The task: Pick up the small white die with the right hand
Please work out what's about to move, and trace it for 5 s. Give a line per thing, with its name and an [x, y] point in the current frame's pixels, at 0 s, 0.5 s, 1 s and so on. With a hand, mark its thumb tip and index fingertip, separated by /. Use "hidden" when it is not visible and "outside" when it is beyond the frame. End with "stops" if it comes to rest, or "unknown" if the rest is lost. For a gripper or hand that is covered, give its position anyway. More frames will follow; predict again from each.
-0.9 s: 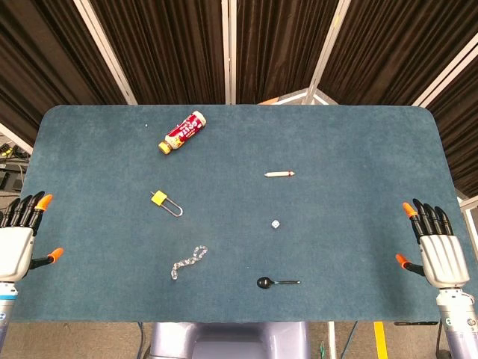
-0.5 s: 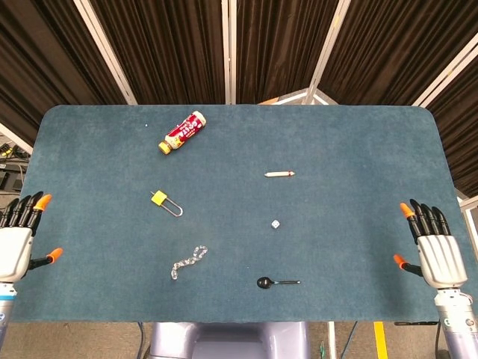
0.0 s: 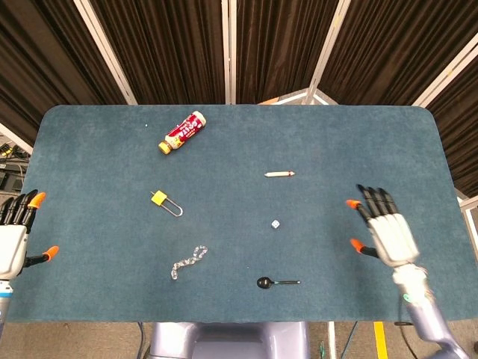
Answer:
small white die: [276, 224] [276, 224] [276, 224] [276, 224] [276, 225] [275, 225] [277, 216] [298, 203] [308, 220] [308, 283] [317, 286]
right hand: [352, 241]/[347, 202] [296, 232]/[289, 209] [275, 233]/[268, 216] [275, 231]/[268, 215] [277, 231]/[272, 219] [277, 230]/[274, 221] [277, 221]/[275, 212] [298, 207]/[297, 198] [313, 208]/[310, 190] [321, 213]/[315, 182] [335, 217]/[329, 178]

